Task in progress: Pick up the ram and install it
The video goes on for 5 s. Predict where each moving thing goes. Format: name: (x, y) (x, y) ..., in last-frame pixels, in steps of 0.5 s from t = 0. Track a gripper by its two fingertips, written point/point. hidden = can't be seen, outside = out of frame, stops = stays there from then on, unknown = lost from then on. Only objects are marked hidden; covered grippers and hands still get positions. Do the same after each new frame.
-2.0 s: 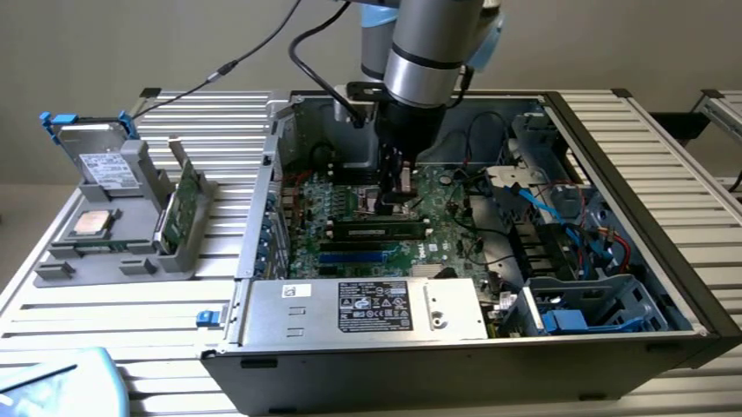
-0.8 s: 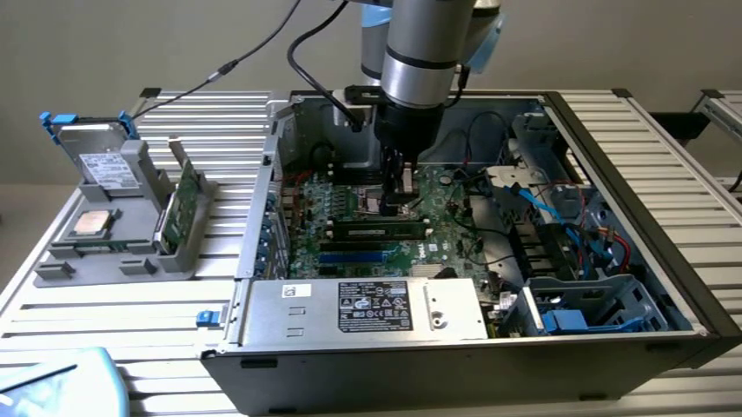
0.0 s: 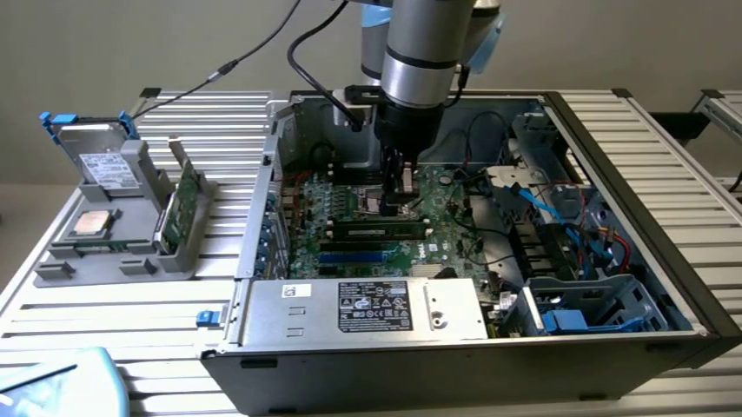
gripper: (387, 211)/(387, 211) (387, 211)/(387, 211) (394, 212)/(394, 213) (405, 213)/(405, 213) (407, 214)/(407, 214) (406, 218)/(406, 218) (406, 222)/(406, 222) (405, 225)/(405, 225) (405, 223)/(405, 224) (399, 222)/(399, 222) (391, 222)/(391, 223)

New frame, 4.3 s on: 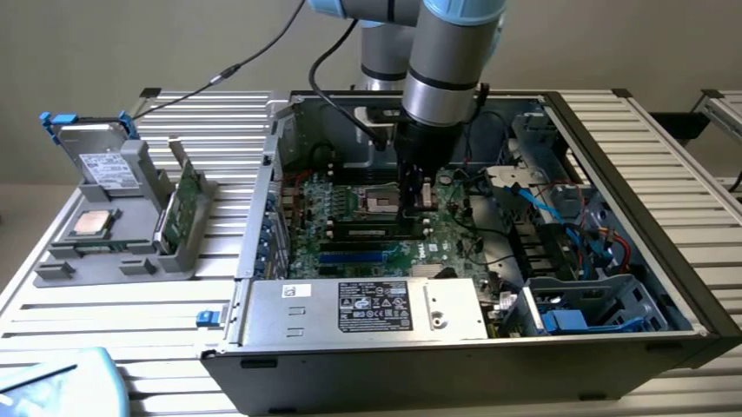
gripper: (402, 222)/(402, 222) (394, 222)/(394, 222) (387, 222)/(387, 223) (384, 223)/(384, 223) (384, 224)/(384, 224) (384, 225)/(384, 225) (383, 225)/(383, 226) (384, 222)/(384, 222) (384, 218)/(384, 218) stops

